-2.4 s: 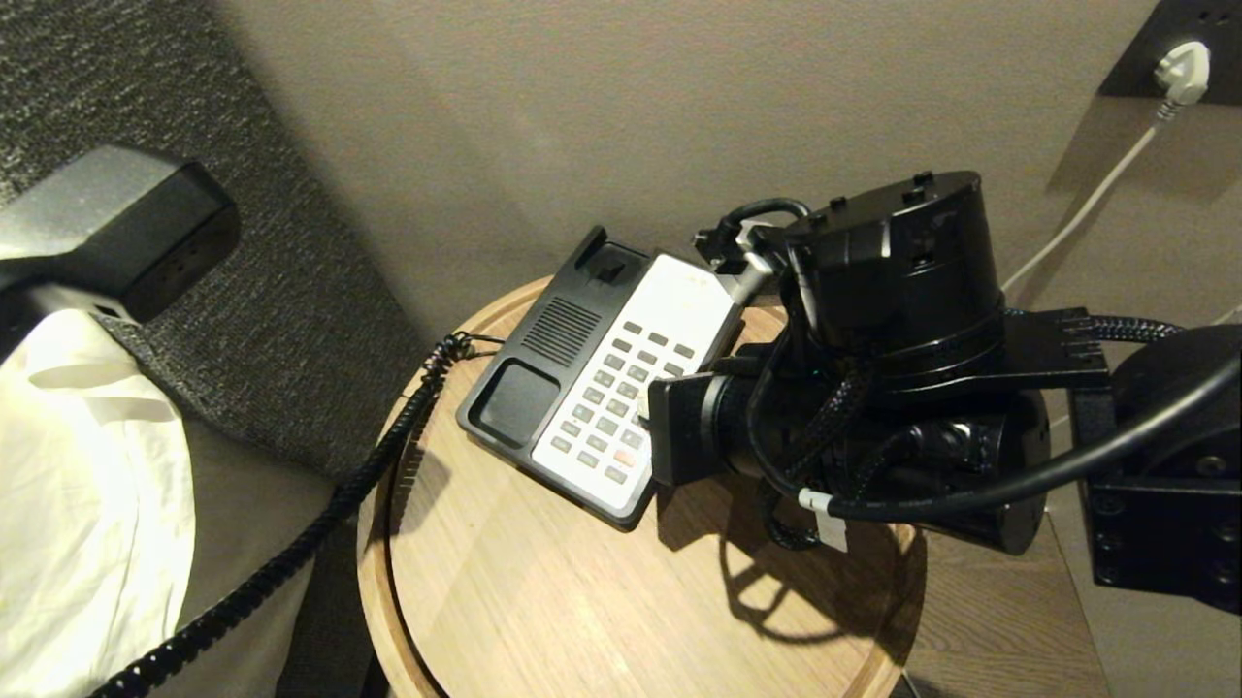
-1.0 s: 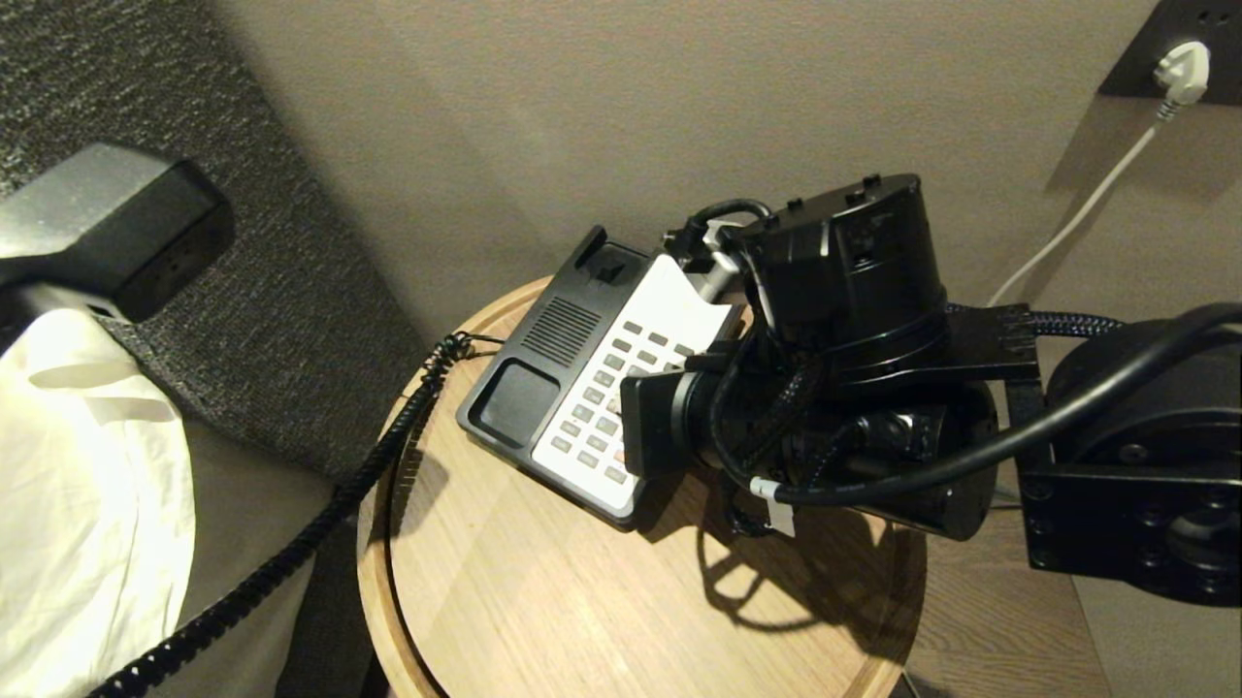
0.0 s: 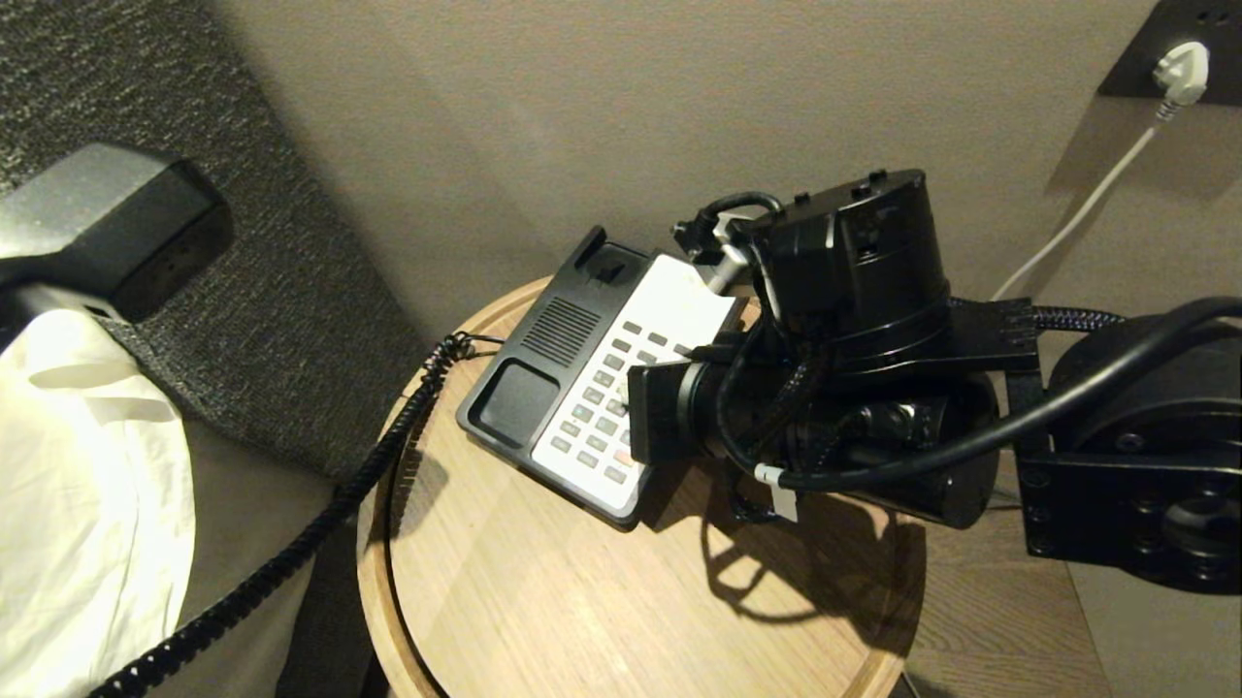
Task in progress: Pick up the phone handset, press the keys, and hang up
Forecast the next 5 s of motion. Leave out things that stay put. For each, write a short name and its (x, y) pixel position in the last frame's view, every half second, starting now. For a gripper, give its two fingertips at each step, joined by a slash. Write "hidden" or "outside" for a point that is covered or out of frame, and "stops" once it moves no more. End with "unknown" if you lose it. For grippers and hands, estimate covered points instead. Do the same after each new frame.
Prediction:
black phone handset: (4, 359) (5, 362) (5, 366) (6, 369) (6, 369) (6, 370) (9, 374) stops
robot's right gripper: (632, 389)/(635, 388) (628, 386)/(630, 385) (617, 416)/(620, 415) (611, 428)/(614, 428) (609, 430)/(612, 429) (606, 430)/(609, 429) (627, 392)/(630, 391) (648, 354)/(651, 353) (646, 360)/(648, 360) stops

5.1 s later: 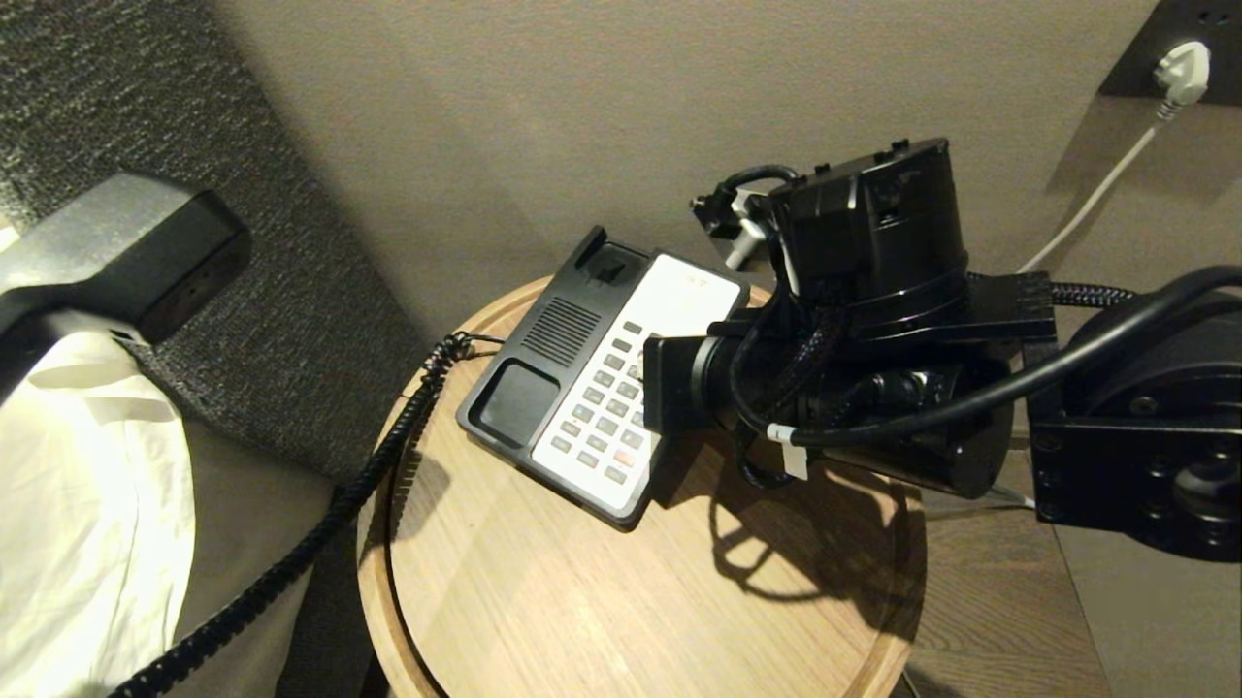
black phone handset: (14, 382) (14, 382) (14, 382) (16, 384) (18, 386) (10, 380) (17, 389) (24, 399) stops
robot's right gripper: (644, 364)/(647, 364) (639, 369)/(642, 368) (634, 371)/(637, 371) (631, 359)/(633, 359) (636, 366)/(639, 366) (636, 373)/(638, 372) (638, 369)/(641, 369) (655, 374)/(657, 373) (659, 391)/(662, 390) (653, 398)/(656, 398) (648, 400)/(651, 399)

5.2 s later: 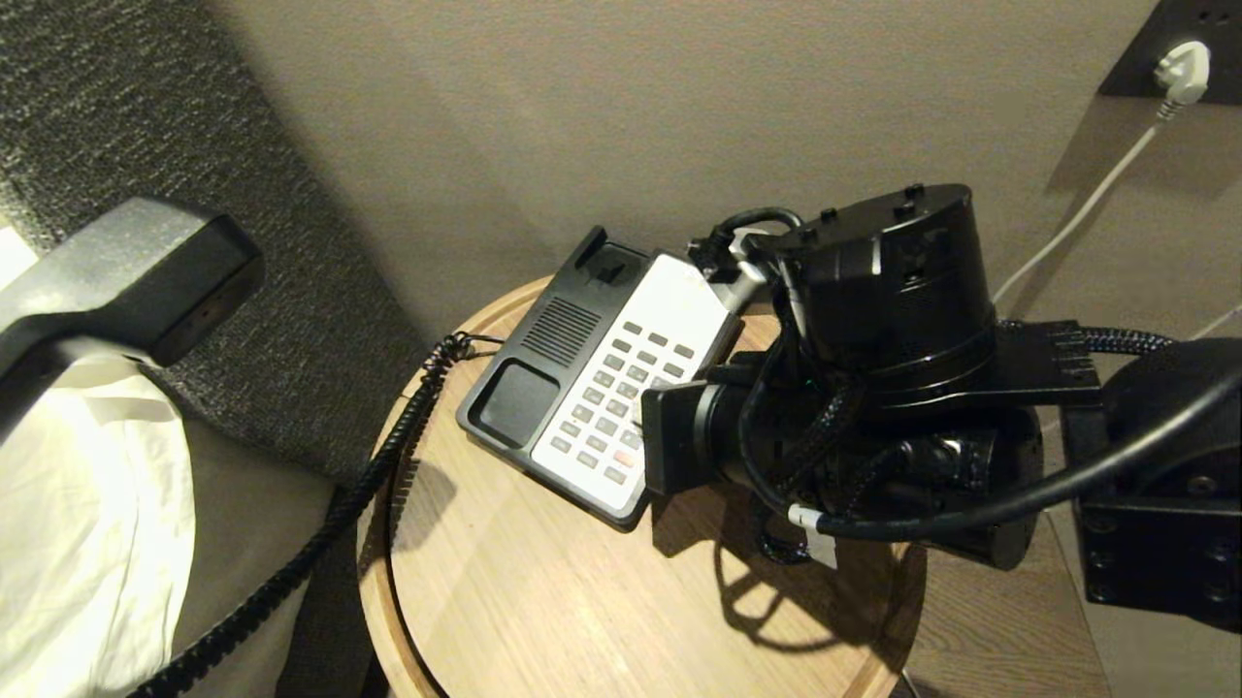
black phone handset: (23, 403) (25, 407) (23, 404) (23, 406) (23, 406) (23, 403) (31, 409) (72, 407) (216, 360) (362, 317) (502, 328)
robot's left gripper: outside outside outside outside outside outside outside outside (87, 458)/(87, 485) (318, 303)/(359, 320) (462, 313)/(506, 327)
robot's right gripper: (639, 405)/(641, 405) (624, 415)/(627, 414) (616, 410)/(618, 410) (618, 409)/(620, 408) (619, 406)/(622, 406) (623, 407)/(626, 407) (626, 402)/(628, 401) (640, 376)/(643, 375) (716, 295)/(719, 295) (764, 272)/(767, 272) (795, 258)/(798, 258)

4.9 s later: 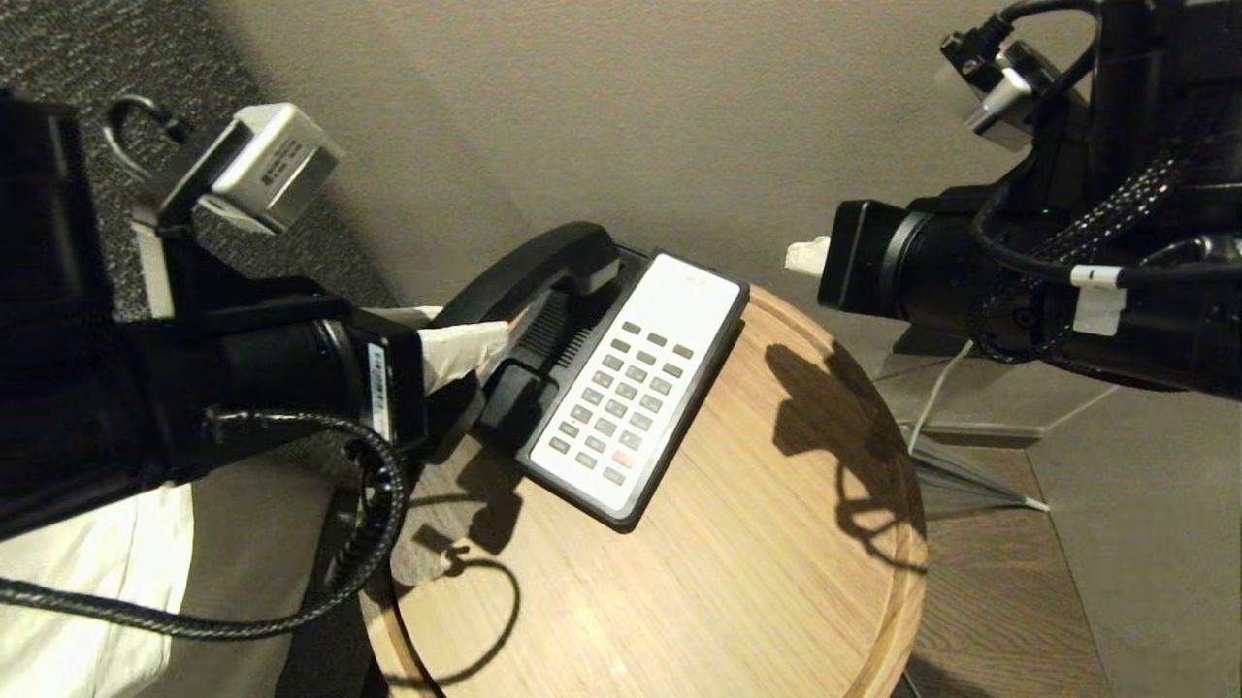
black phone handset: (501, 328) (508, 329) (506, 326) (408, 299) (254, 255) (62, 203) (51, 222) (41, 239) (27, 248) (13, 246) (7, 242)
robot's left gripper: (455, 314)/(498, 328) (468, 318)/(511, 332) (465, 312)/(509, 326) (412, 287)/(457, 296) (186, 273)/(224, 271) outside outside outside outside outside outside
robot's right gripper: (793, 256)/(796, 257) (799, 264)/(802, 264) (802, 272)/(805, 272) (760, 299)/(762, 299) (697, 377)/(700, 376) (683, 428)/(686, 427) (660, 442)/(662, 442) (644, 447)/(647, 446) (620, 461)/(623, 460) (616, 468)/(619, 467) (614, 473)/(617, 472)

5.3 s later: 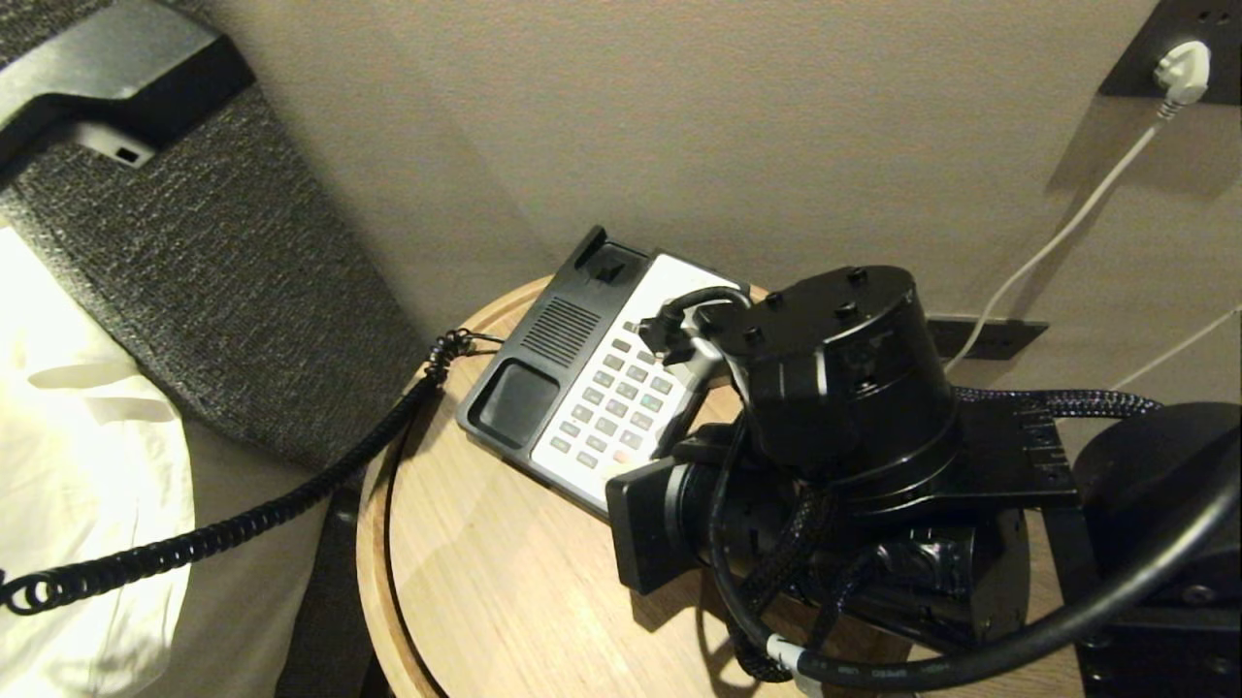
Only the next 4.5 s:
black phone handset: (6, 242) (8, 255) (18, 271) (86, 321) (263, 346) (449, 333) (521, 331) (537, 328) (541, 326) (547, 324)
robot's left gripper: outside outside outside outside (197, 337)/(234, 355) (425, 314)/(466, 325) (488, 312)/(529, 325) (493, 317)/(533, 330) (495, 328)/(534, 341) (500, 324)/(539, 338)
robot's right gripper: (614, 475)/(617, 474) (620, 467)/(623, 465) (639, 452)/(642, 451) (684, 439)/(686, 438) (751, 421)/(753, 420) (776, 399)/(779, 398) (786, 400)/(789, 400) stops

